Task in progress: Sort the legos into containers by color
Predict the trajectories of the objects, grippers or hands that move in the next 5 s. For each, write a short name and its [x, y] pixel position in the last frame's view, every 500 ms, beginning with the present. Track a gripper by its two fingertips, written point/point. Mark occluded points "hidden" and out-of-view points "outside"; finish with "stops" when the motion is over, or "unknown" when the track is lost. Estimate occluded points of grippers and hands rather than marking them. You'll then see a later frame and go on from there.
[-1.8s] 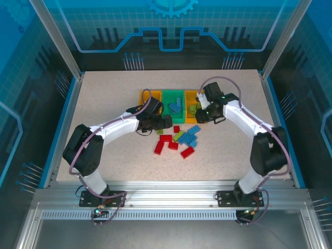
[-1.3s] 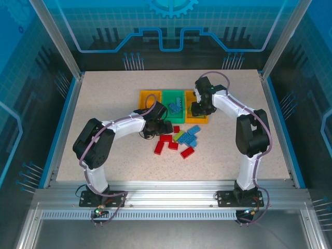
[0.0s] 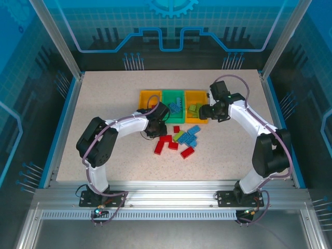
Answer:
robot's left gripper: [158, 135]/[163, 134] [166, 122]/[172, 122] [162, 128]/[174, 129] [160, 128]/[173, 133] [162, 125]/[174, 132] [163, 126]/[173, 131] [165, 127]/[171, 131] [164, 126]/[170, 128] [176, 111]/[182, 114] [192, 106]/[199, 108] [189, 104]/[203, 106]
robot's right gripper: [203, 116]/[215, 115] [206, 118]/[218, 118] [205, 118]/[217, 119] [205, 118]/[217, 119] [205, 119]/[217, 119] [205, 117]/[216, 118] [205, 117]/[216, 118] [205, 117]/[216, 118] [207, 117]/[219, 117] [208, 119]/[219, 120] [200, 136]/[211, 137]

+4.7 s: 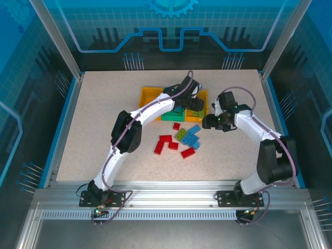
small blue brick: [196, 145] [196, 145] [196, 145] [199, 146] [202, 147] hidden hidden hidden hidden [175, 112] [175, 112]
robot's left gripper: [193, 105]/[201, 107] [183, 106]/[200, 108] [167, 110]/[184, 109] [162, 116]/[179, 116] [162, 116]/[179, 116] [162, 117]/[179, 116] [161, 117]/[178, 117] [155, 121]/[172, 120] [144, 140]/[162, 140] [147, 149]/[164, 152] [150, 151]/[163, 154]
robot's right gripper: [205, 125]/[216, 126] [195, 138]/[207, 138] [194, 144]/[205, 144] [193, 145]/[203, 147] [198, 147]/[206, 149] [197, 148]/[208, 150] [203, 149]/[208, 149] [194, 127]/[199, 127] [175, 109]/[179, 108] [170, 106]/[177, 105] [170, 108]/[180, 107]

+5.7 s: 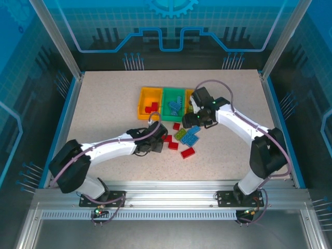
long red brick: [188, 153] [188, 153] [188, 153] hidden hidden hidden hidden hidden [151, 112] stops
robot's left gripper: [153, 142]/[159, 144] [145, 106]/[151, 106] [147, 102]/[156, 101] [142, 105]/[158, 102] [137, 111]/[154, 107] [129, 121]/[146, 117] [126, 133]/[143, 129] [138, 139]/[155, 136] [152, 142]/[169, 141] [157, 141]/[174, 140] [158, 141]/[172, 140]
robot's right gripper: [186, 124]/[199, 122] [189, 143]/[203, 142] [185, 152]/[201, 147] [182, 159]/[197, 151] [184, 156]/[193, 151] [164, 124]/[173, 121] [147, 99]/[155, 99] [144, 100]/[155, 101] [150, 97]/[163, 98] [175, 102]/[189, 103] [187, 102]/[202, 104]

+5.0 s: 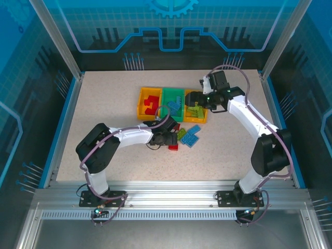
robot's left gripper: [158, 141]/[172, 140] [157, 137]/[167, 137] [144, 107]/[153, 106] [143, 104]/[152, 102] [139, 101]/[151, 99] [127, 90]/[141, 85] [132, 84]/[145, 80] [130, 80]/[141, 77] [128, 80]/[134, 78] [127, 81]/[138, 77] [128, 84]/[141, 77]
robot's right gripper: [187, 102]/[201, 104] [191, 120]/[207, 121] [183, 134]/[198, 133] [184, 136]/[199, 136] [189, 133]/[203, 133] [200, 120]/[214, 121] [201, 117]/[215, 118] [203, 115]/[216, 117] [203, 112]/[216, 115] stops

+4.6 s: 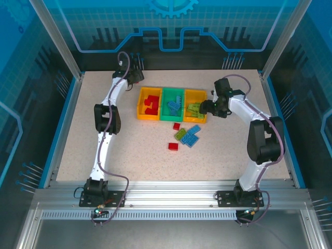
robot's left gripper: [128, 81]/[139, 77] [129, 85]/[140, 76] [129, 84]/[138, 73] [130, 84]/[139, 77] [130, 84]/[137, 79] [131, 84]/[136, 81] [129, 85]/[138, 79] [129, 82]/[137, 78] [130, 83]/[136, 79] [131, 83]/[135, 80] [131, 84]/[135, 82]

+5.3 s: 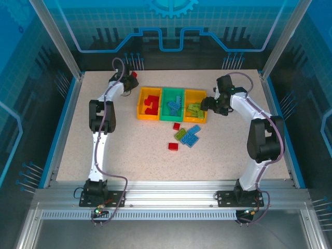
robot's left gripper: [132, 85]/[134, 84] [127, 84]/[137, 78] [126, 76]/[136, 70] [128, 79]/[136, 75] [130, 81]/[134, 79] [129, 81]/[134, 79] [130, 80]/[131, 79] [130, 82]/[130, 82] [129, 85]/[130, 84] [125, 77]/[133, 71] [127, 82]/[133, 79]

